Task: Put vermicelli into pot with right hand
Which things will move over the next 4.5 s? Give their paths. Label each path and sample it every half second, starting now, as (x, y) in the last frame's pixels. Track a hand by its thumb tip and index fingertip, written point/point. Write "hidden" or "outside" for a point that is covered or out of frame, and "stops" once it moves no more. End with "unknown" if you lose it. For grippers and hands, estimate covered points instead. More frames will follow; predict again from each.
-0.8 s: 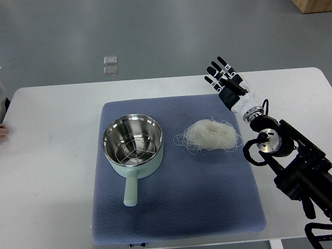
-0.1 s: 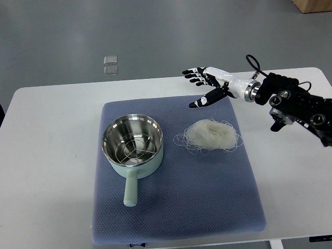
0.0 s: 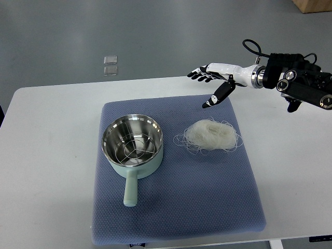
white vermicelli bundle: (210, 135) (210, 135) (210, 135) (211, 134) (199, 89) (161, 102) (129, 129) (136, 134) (138, 137) (139, 136)
right robot hand: (203, 106)/(188, 76) (218, 127)/(192, 103) (219, 144)/(196, 120) (217, 142)/(201, 122) (202, 96)/(190, 71) (165, 108)/(151, 83) (132, 133)/(114, 110) (139, 125)/(117, 97) (151, 68)/(141, 32) (241, 65)/(238, 39)

